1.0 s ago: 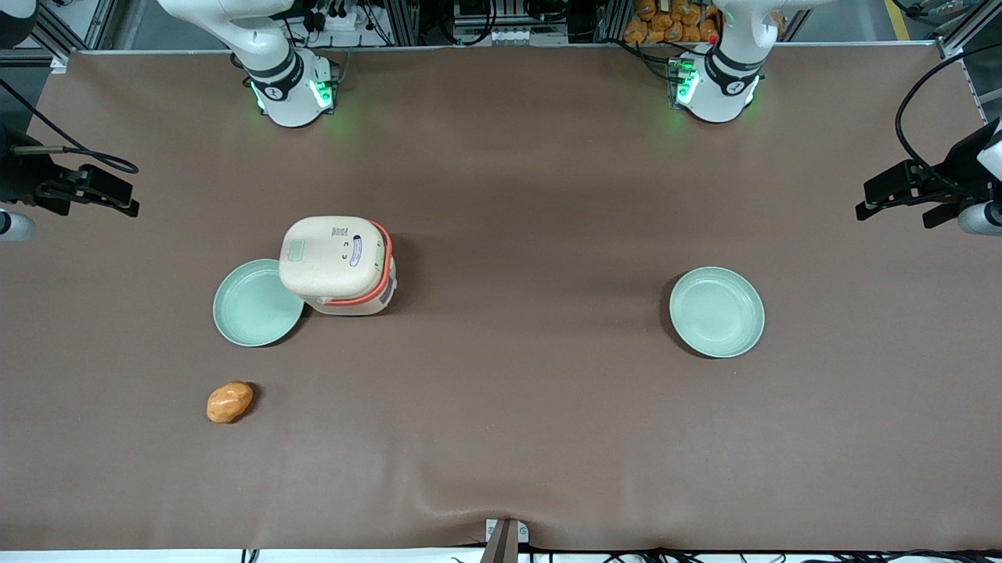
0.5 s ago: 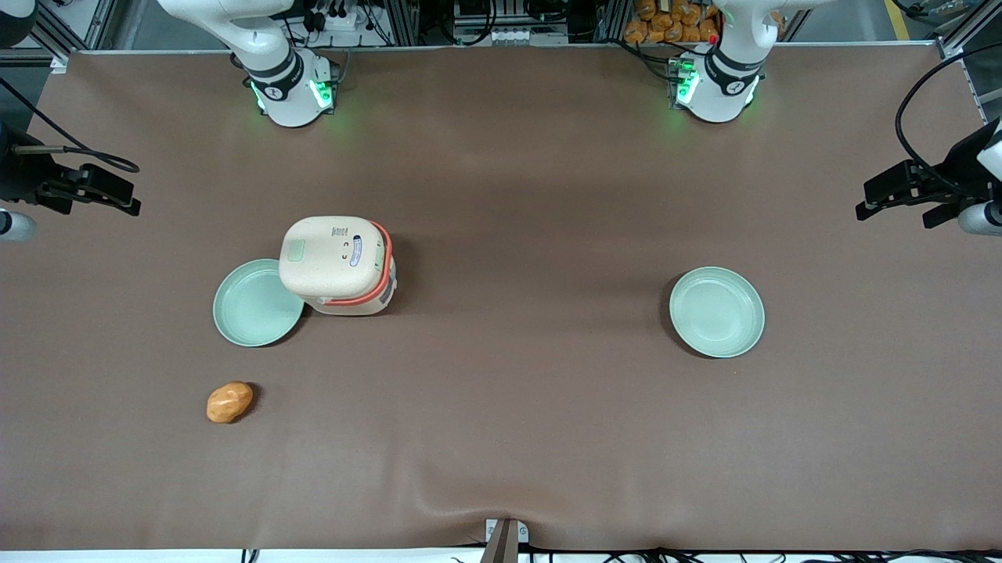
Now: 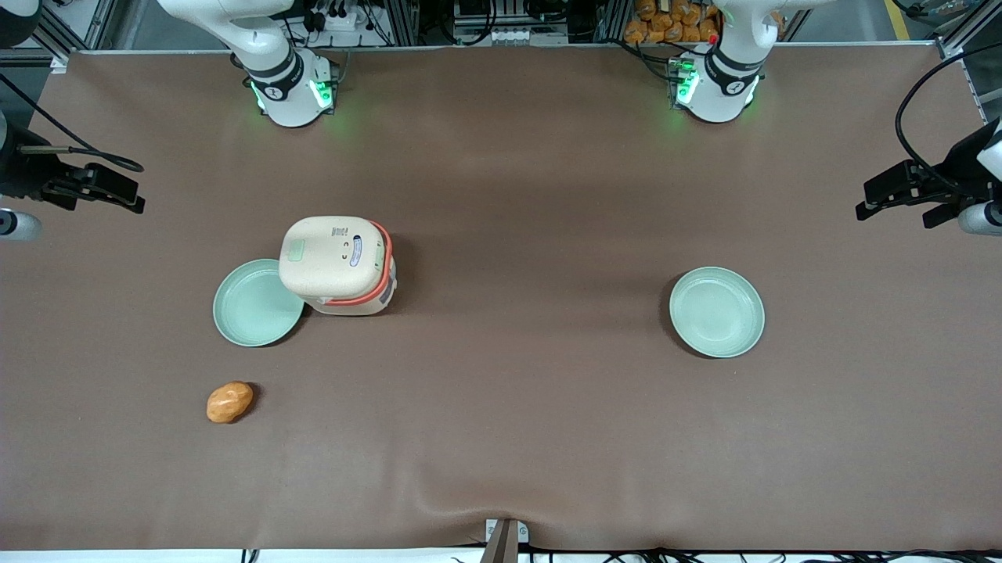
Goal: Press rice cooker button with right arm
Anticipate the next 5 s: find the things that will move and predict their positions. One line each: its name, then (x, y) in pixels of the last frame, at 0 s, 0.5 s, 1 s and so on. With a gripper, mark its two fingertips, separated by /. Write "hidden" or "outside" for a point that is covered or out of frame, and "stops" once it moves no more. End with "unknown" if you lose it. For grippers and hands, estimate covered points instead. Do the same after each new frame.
gripper: (80, 205)/(142, 208) (106, 211)/(165, 210) (123, 214)/(180, 212) (219, 220)/(240, 217) (266, 248)/(278, 246) (284, 250)/(289, 249) (292, 250)/(292, 250) (295, 250)/(296, 250) (296, 251)/(297, 251) (293, 255)/(297, 254) (274, 242)/(282, 241)

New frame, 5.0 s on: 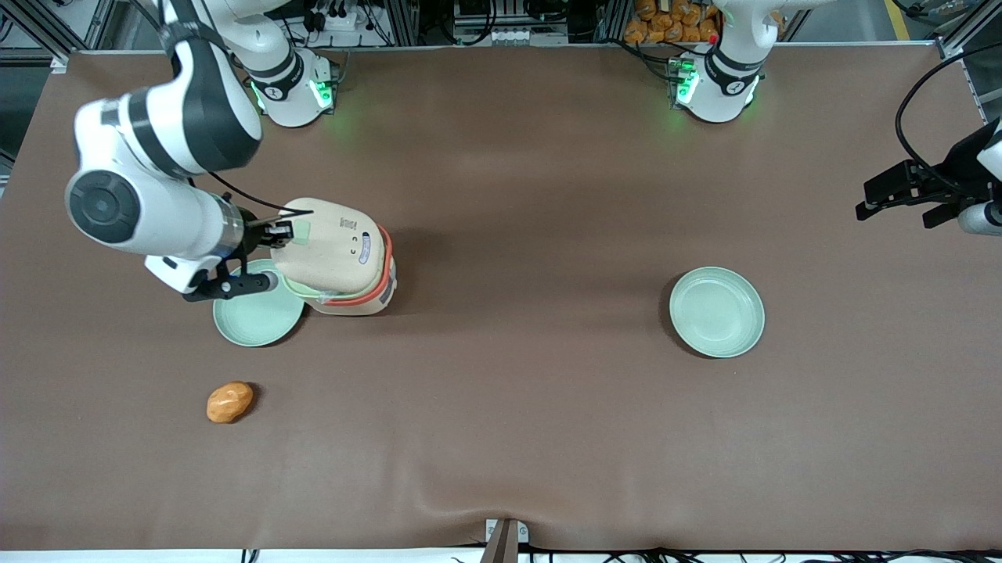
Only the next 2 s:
gripper: (275, 243)/(283, 241) (247, 242)/(287, 234) (227, 246)/(283, 233) (108, 239)/(173, 230) (77, 235)/(141, 229)

